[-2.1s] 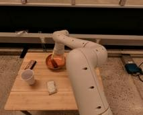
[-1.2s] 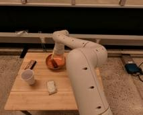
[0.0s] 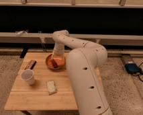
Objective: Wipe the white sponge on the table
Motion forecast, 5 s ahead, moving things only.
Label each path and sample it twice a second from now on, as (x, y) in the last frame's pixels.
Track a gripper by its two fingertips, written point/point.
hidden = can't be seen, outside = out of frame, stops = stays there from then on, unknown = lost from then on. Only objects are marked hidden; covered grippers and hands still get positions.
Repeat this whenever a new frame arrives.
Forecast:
robot's right gripper: (52, 60)/(64, 61) (52, 60)/(64, 61) (49, 63)/(61, 62) (47, 71)/(59, 69) (45, 79)/(58, 75) (44, 83)/(58, 79) (44, 85)/(57, 80) (45, 86)/(58, 81) (44, 87)/(57, 82) (46, 87)/(54, 83) (50, 85)/(51, 85)

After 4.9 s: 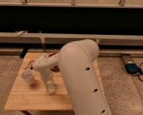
white sponge: (52, 87) (52, 87) (53, 86) (56, 82) (58, 81) (60, 79) (59, 80) (57, 81) (55, 82) (52, 84) (50, 85)
robot's right gripper: (49, 86)/(51, 85) (50, 85)/(50, 85) (52, 83)/(53, 82) (54, 80)/(55, 79) (57, 78)/(57, 78) (59, 77)/(60, 77) (59, 77)/(60, 77) (56, 79)/(57, 79) (53, 80)/(54, 80) (50, 81)/(51, 81) (48, 83)/(49, 82)

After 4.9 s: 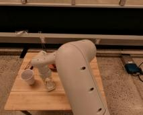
white sponge: (50, 85) (49, 86) (50, 87) (50, 87) (50, 87) (51, 86) (52, 85) (55, 82) stops
robot's right gripper: (48, 83)/(49, 82) (47, 84)/(48, 84) (48, 85)/(49, 85) (49, 85)/(50, 84) (51, 84)/(52, 83) (52, 83)/(53, 82) (53, 82)/(53, 82) (56, 79)/(57, 79) (57, 78)/(58, 78) (57, 79)/(58, 79) (56, 79)/(57, 79)

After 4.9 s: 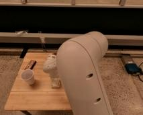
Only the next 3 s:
white sponge: (56, 82) (55, 83) hidden hidden hidden (49, 85) (48, 84)
robot's right gripper: (57, 79)/(58, 79) (56, 80)/(57, 79) (54, 81)/(55, 81) (52, 82)/(53, 82) (50, 84)/(51, 84) (48, 86)/(49, 85) (47, 84)/(48, 83)

